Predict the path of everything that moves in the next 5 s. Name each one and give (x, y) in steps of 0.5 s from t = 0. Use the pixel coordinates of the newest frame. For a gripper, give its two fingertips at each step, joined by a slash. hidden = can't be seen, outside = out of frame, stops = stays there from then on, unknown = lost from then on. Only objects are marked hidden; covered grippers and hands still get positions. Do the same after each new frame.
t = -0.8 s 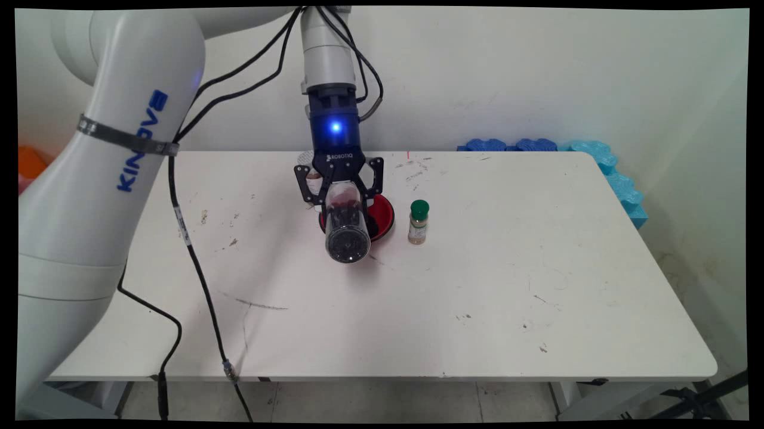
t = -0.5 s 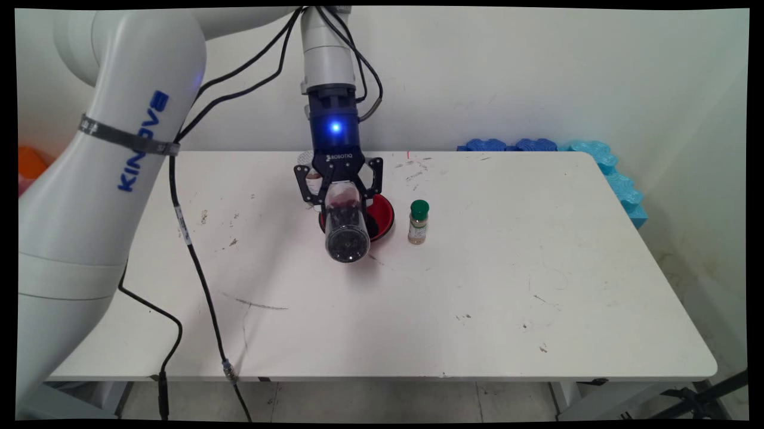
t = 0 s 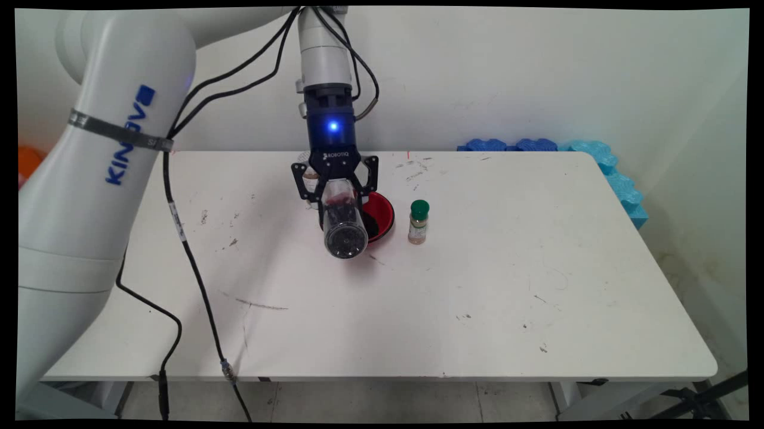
clear jar with black grains: (343, 214) (353, 216) (348, 220) (344, 225) (340, 231) (345, 231) (350, 228) (354, 224) (356, 215) (359, 201) (364, 183)
black two-finger gripper: (321, 214)/(363, 211) (332, 216)/(374, 212) (328, 220)/(369, 217) (325, 224)/(364, 223) (322, 229)/(361, 229) (327, 229)/(364, 231) (332, 226)/(366, 231) (338, 221)/(369, 229) (343, 210)/(370, 223) (351, 195)/(372, 208) (361, 176)/(376, 191)

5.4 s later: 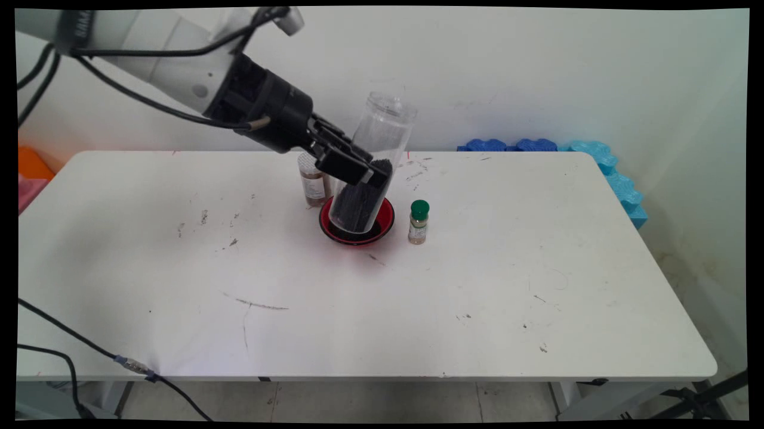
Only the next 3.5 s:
clear jar with black grains: (371, 166) (371, 152) (358, 159) (346, 167) (334, 186) (331, 215) (335, 240) (344, 259)
black two-finger gripper: (369, 160)/(382, 178) (372, 144)/(381, 169) (362, 151)/(367, 178) (352, 158)/(354, 187) (342, 176)/(340, 208) (338, 207)/(337, 237) (342, 232)/(342, 260) (349, 248)/(350, 276)

